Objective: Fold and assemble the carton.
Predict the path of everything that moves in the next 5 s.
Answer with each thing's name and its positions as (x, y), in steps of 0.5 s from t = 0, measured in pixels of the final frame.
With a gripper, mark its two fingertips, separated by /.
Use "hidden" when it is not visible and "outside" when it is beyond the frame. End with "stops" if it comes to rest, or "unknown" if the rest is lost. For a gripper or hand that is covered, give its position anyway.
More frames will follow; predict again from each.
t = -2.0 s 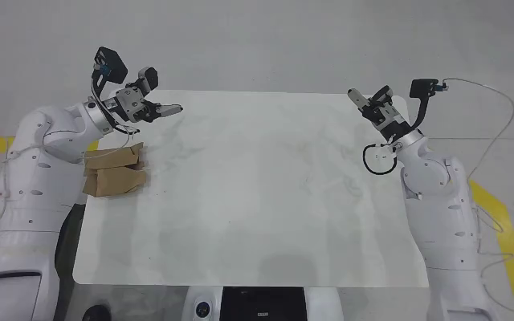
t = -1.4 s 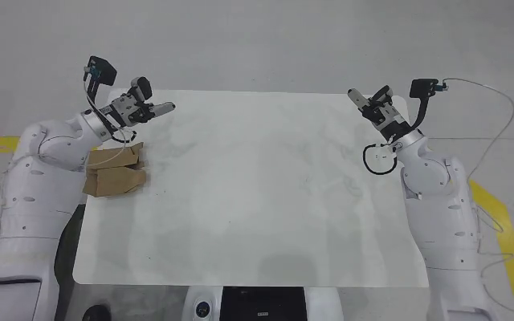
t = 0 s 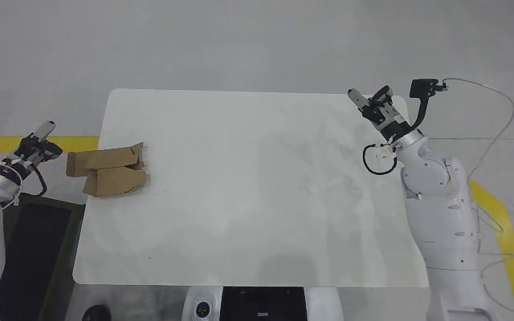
brown cardboard carton: (110, 169) (110, 169) (109, 164) (108, 152) (106, 140) (152, 122) (198, 104) (246, 108) (267, 121) (267, 120) (274, 135)
robot's left gripper: (54, 144)/(50, 122) (50, 179)/(52, 150) (72, 181)/(73, 155) (71, 153)/(71, 153) (57, 118)/(57, 118) (83, 64)/(83, 64) (159, 48)/(159, 48) (224, 61)/(224, 61) (249, 70)/(249, 70) (249, 70)/(249, 70) (264, 89)/(264, 89)
robot's right gripper: (349, 92)/(375, 88) (349, 92)/(375, 88) (349, 92)/(375, 88) (349, 92)/(375, 88) (349, 92)/(375, 88) (349, 92)/(375, 88) (349, 92)/(375, 88) (349, 92)/(375, 88) (349, 92)/(375, 88) (349, 92)/(375, 88) (335, 99)/(354, 90)

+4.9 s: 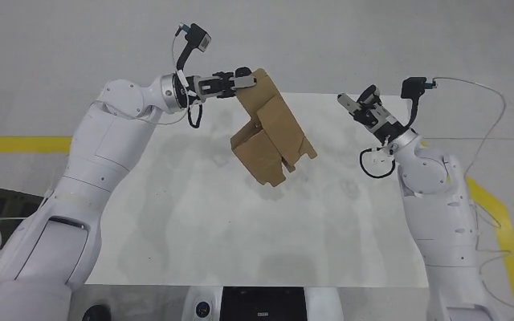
brown cardboard carton: (271, 131) (284, 152) (284, 149) (284, 148) (290, 140) (302, 109) (304, 85) (311, 79) (314, 78) (312, 83) (301, 116)
robot's left gripper: (257, 80)/(257, 80) (284, 101)/(284, 101) (284, 100)/(284, 100) (282, 98)/(282, 98) (274, 83)/(275, 84) (260, 77)/(261, 79) (271, 94)/(275, 95) (275, 98)/(276, 94) (282, 96)/(282, 95) (275, 97)/(275, 96) (265, 120)/(265, 120)
robot's right gripper: (338, 98)/(360, 88) (316, 118)/(315, 108) (300, 137)/(291, 120) (284, 134)/(282, 130) (283, 134)/(283, 134) (311, 93)/(310, 93) (313, 69)/(313, 69) (320, 63)/(320, 63) (325, 61)/(325, 61) (334, 75)/(325, 74) (330, 109)/(315, 106)

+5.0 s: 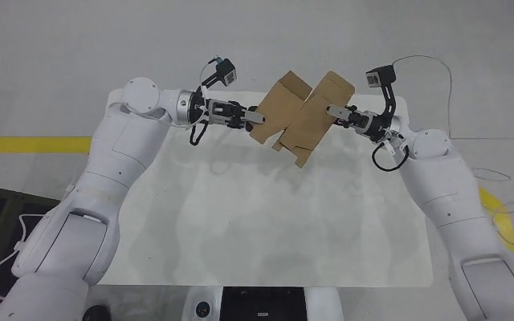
brown cardboard carton: (301, 116) (293, 128) (294, 134) (297, 128) (294, 109) (292, 102) (291, 101) (290, 102) (289, 103) (288, 104) (278, 106)
robot's left gripper: (265, 120)/(265, 120) (256, 130)/(256, 130) (256, 137)/(257, 136) (253, 128)/(253, 123) (250, 108)/(251, 99) (251, 108)/(252, 99) (250, 102)/(249, 92) (250, 101)/(252, 85) (252, 102)/(255, 90) (252, 102)/(253, 99) (252, 98)/(253, 98)
robot's right gripper: (330, 109)/(315, 106) (335, 126)/(316, 126) (316, 129)/(311, 130) (314, 126)/(313, 126) (313, 108)/(313, 108) (308, 101)/(308, 101) (306, 103)/(306, 103) (305, 101)/(306, 101) (304, 103)/(304, 103) (302, 104)/(302, 104) (315, 104)/(316, 105)

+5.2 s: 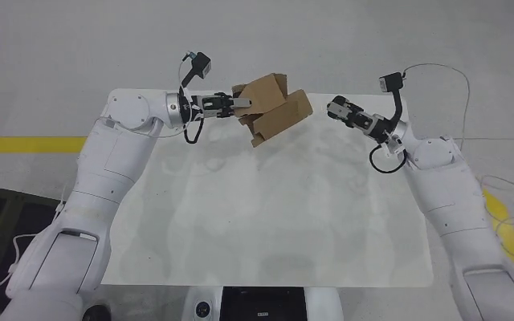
brown cardboard carton: (271, 108) (270, 129) (272, 138) (271, 142) (278, 139) (282, 138) (286, 134) (287, 130) (285, 127) stops
robot's left gripper: (252, 102)/(252, 102) (257, 123)/(257, 123) (258, 130)/(258, 130) (259, 134)/(259, 134) (260, 132)/(260, 132) (261, 134)/(261, 134) (259, 126)/(261, 123) (263, 115)/(255, 102) (272, 122)/(264, 110) (271, 118)/(265, 110) (259, 117)/(256, 110)
robot's right gripper: (330, 107)/(329, 103) (308, 129)/(295, 116) (293, 127)/(292, 122) (284, 132)/(283, 127) (282, 131)/(281, 130) (277, 132)/(276, 131) (280, 128)/(280, 128) (281, 126)/(281, 126) (278, 121)/(278, 121) (277, 120)/(277, 120) (281, 121)/(281, 121)

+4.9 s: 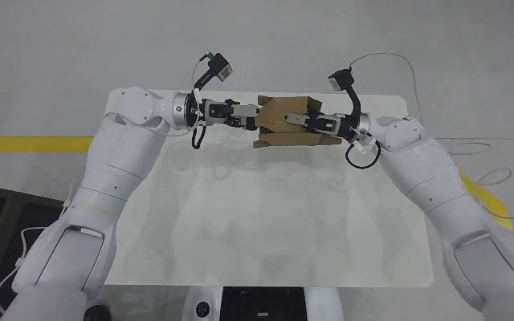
brown cardboard carton: (291, 122) (277, 141) (284, 139) (289, 122) (287, 110) (288, 99) (287, 91) (288, 90) (298, 93) (304, 96) (294, 102)
robot's left gripper: (260, 118)/(257, 110) (256, 114)/(253, 107) (256, 113)/(253, 106) (258, 111)/(257, 106) (259, 115)/(258, 111) (266, 123)/(264, 118) (268, 125)/(266, 120) (268, 122)/(267, 117) (267, 118)/(265, 112) (244, 110)/(248, 101) (242, 119)/(253, 111)
robot's right gripper: (285, 117)/(285, 117) (269, 139)/(269, 139) (273, 137)/(273, 137) (286, 114)/(286, 114) (279, 109)/(279, 109) (282, 91)/(282, 91) (280, 85)/(280, 85) (275, 93)/(275, 93) (288, 86)/(288, 86) (303, 92)/(303, 92) (292, 98)/(291, 98)

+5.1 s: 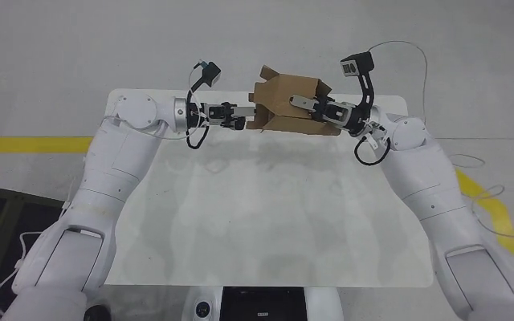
brown cardboard carton: (292, 103) (285, 105) (279, 107) (282, 101) (293, 85) (289, 88) (281, 96) (275, 105) (274, 115) (269, 125) (273, 122)
robot's left gripper: (244, 119)/(255, 110) (247, 117)/(256, 109) (251, 115)/(259, 108) (252, 114)/(260, 106) (247, 116)/(254, 110) (248, 120)/(256, 115) (248, 116)/(255, 111) (248, 115)/(253, 108) (232, 94)/(238, 85) (233, 91)/(239, 82) (239, 107)/(244, 99)
robot's right gripper: (290, 99)/(290, 99) (280, 105)/(280, 104) (274, 111)/(273, 111) (274, 106)/(274, 106) (289, 87)/(289, 87) (281, 91)/(281, 91) (269, 107)/(268, 107) (271, 104)/(271, 104) (265, 123)/(264, 123) (261, 132)/(261, 132) (270, 118)/(270, 118)

